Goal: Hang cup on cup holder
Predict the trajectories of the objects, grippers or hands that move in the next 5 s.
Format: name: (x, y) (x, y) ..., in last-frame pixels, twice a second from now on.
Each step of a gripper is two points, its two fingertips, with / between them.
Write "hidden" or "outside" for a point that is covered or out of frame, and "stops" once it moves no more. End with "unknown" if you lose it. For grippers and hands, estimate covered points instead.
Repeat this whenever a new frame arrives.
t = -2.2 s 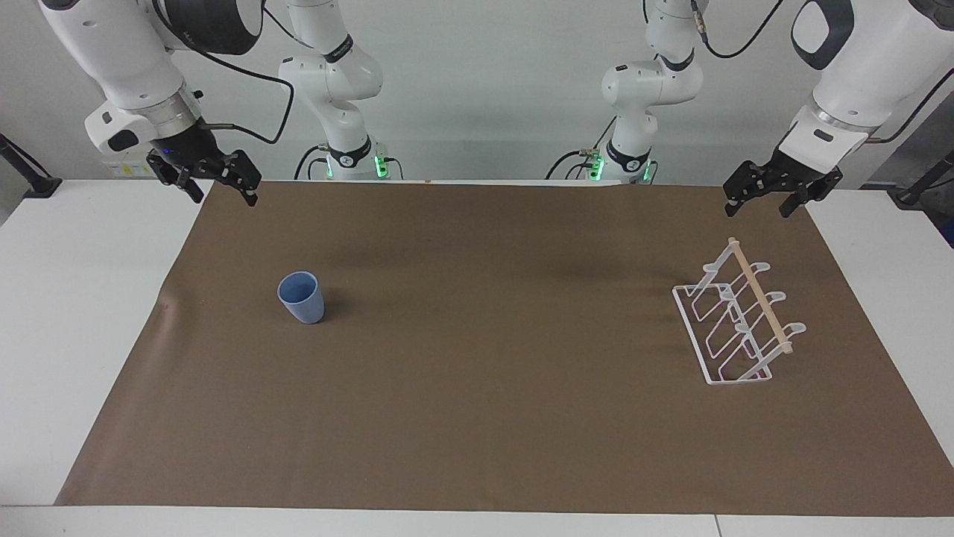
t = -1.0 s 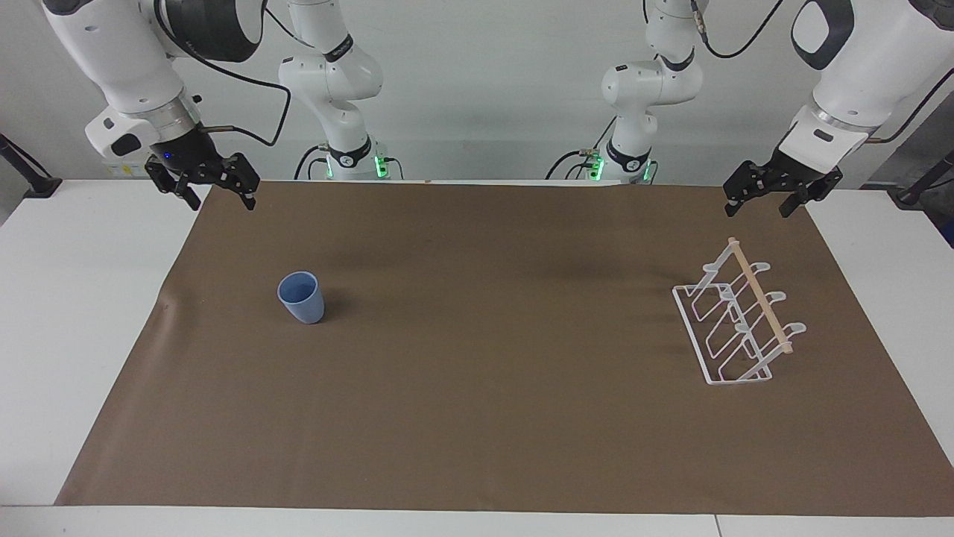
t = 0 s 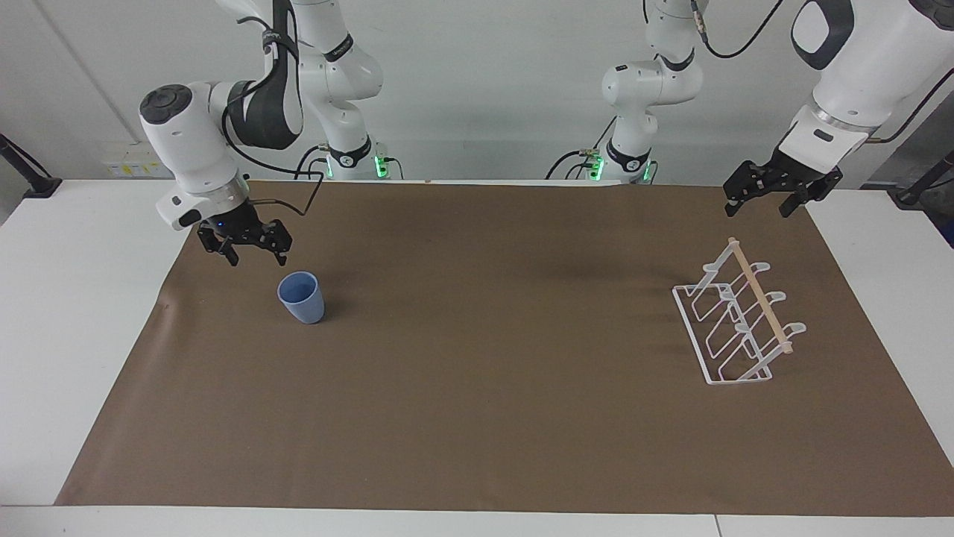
blue plastic cup: (301, 297) (301, 297) (301, 297) (301, 297) (301, 297) (310, 298) (314, 298) (346, 297) (403, 288) (456, 272) (505, 247)
robot's left gripper: (732, 212)/(783, 212) (732, 212)/(783, 212) (733, 212)/(784, 212) (736, 213)/(787, 213) (734, 213)/(786, 212) (734, 213)/(785, 213) (729, 213)/(780, 212) (716, 213)/(759, 206) (699, 219)/(718, 200) (671, 224)/(671, 198) (616, 222)/(617, 199)
robot's right gripper: (238, 263)/(282, 263) (247, 286)/(290, 286) (252, 293)/(294, 294) (256, 294)/(294, 295) (275, 297)/(302, 297) (296, 299)/(300, 299) (297, 299)/(299, 299) (325, 299)/(327, 299) (389, 293)/(391, 293) (437, 283)/(439, 282) (491, 259)/(492, 257)

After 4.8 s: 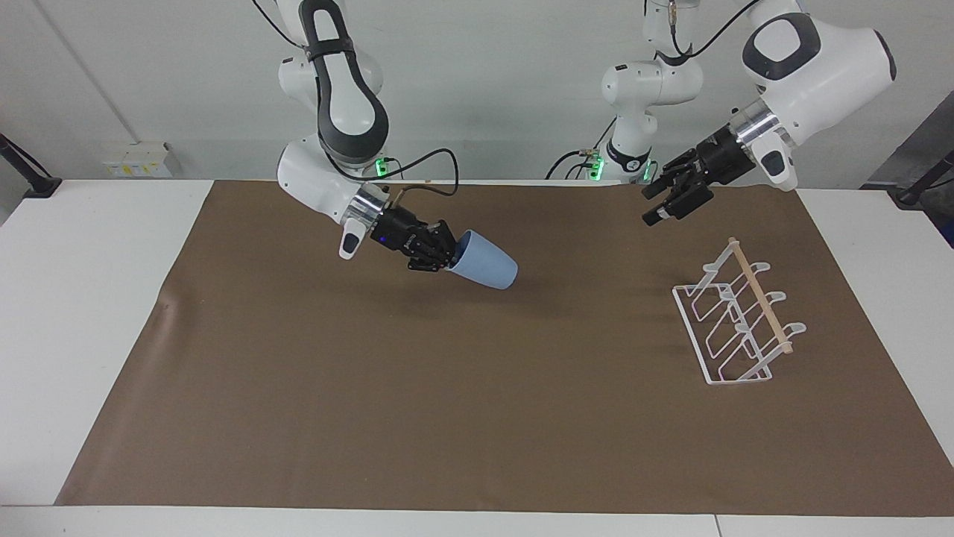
blue plastic cup: (483, 261) (531, 231) (550, 219) (553, 217) (557, 214) (558, 215) (558, 216) (561, 218) (596, 235) (648, 259) (727, 291)
robot's left gripper: (648, 222)/(647, 197) (591, 229)/(593, 205) (584, 229)/(581, 203) (575, 230)/(570, 206) (570, 231)/(565, 209) (570, 232)/(565, 215) (568, 234)/(565, 216) (574, 237)/(569, 219) (609, 251)/(604, 233) (655, 272)/(661, 256) (728, 299)/(751, 283)
robot's right gripper: (465, 272)/(466, 271) (515, 244)/(516, 243) (536, 233)/(537, 232) (540, 229)/(541, 228) (543, 227)/(544, 226) (543, 228)/(543, 227) (533, 240)/(540, 227) (520, 246)/(538, 216) (479, 281)/(511, 246) (429, 313)/(464, 281) (372, 302)/(405, 268)

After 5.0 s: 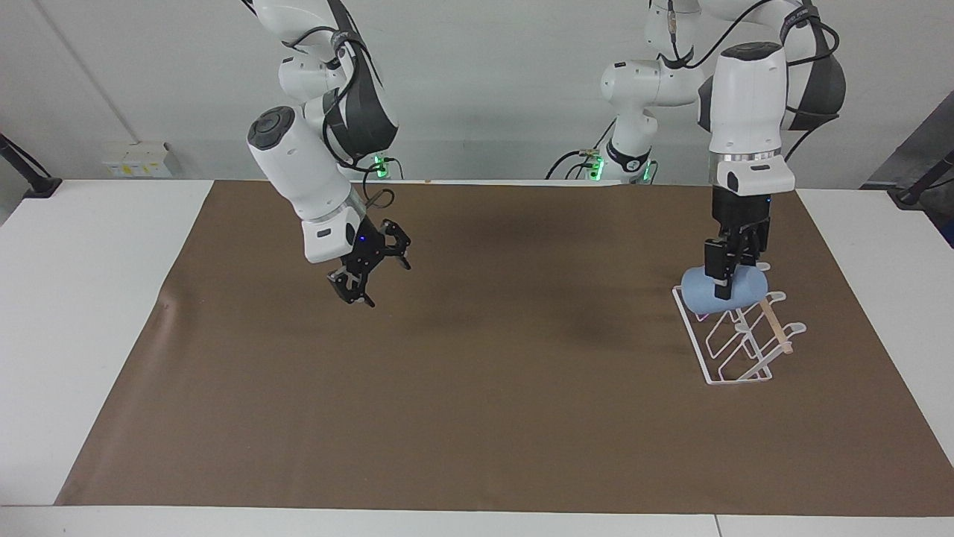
blue plastic cup: (724, 289) (778, 327) (774, 331) (766, 331) (763, 332) (740, 340) (724, 343) stops
robot's left gripper: (725, 297)/(747, 281) (774, 334)/(806, 315) (770, 340)/(800, 322) (759, 340)/(789, 323) (756, 340)/(786, 324) (754, 339)/(789, 319) (746, 339)/(782, 319) (716, 329)/(747, 307) (721, 302)/(741, 280) (725, 259)/(761, 244) (721, 213)/(773, 214)
robot's right gripper: (373, 304)/(405, 269) (340, 277)/(384, 264) (299, 272)/(346, 272) (256, 233)/(308, 237) (246, 219)/(300, 223) (246, 220)/(296, 224) (244, 225)/(295, 226) (236, 228)/(288, 229) stops

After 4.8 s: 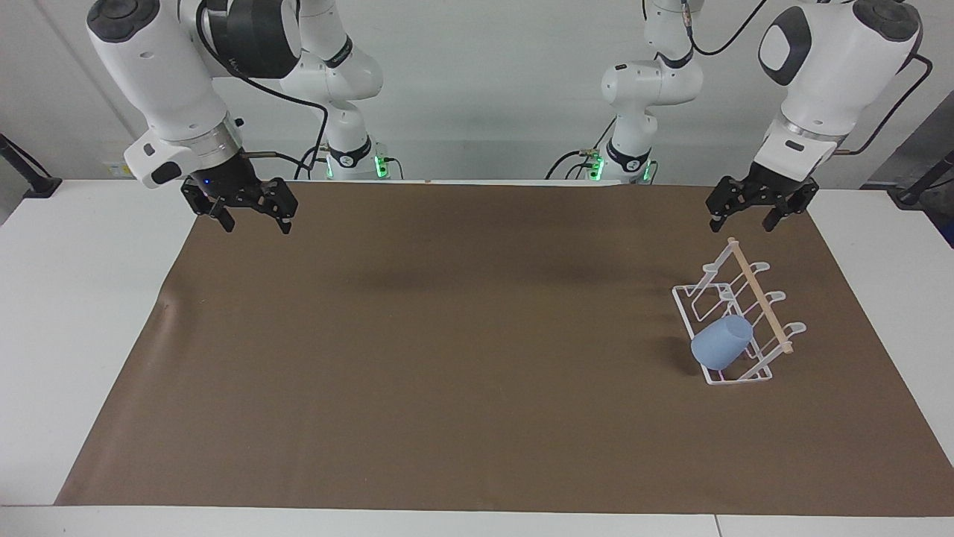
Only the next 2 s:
robot's left gripper: (717, 228)/(767, 226) (718, 202)/(771, 204) stops

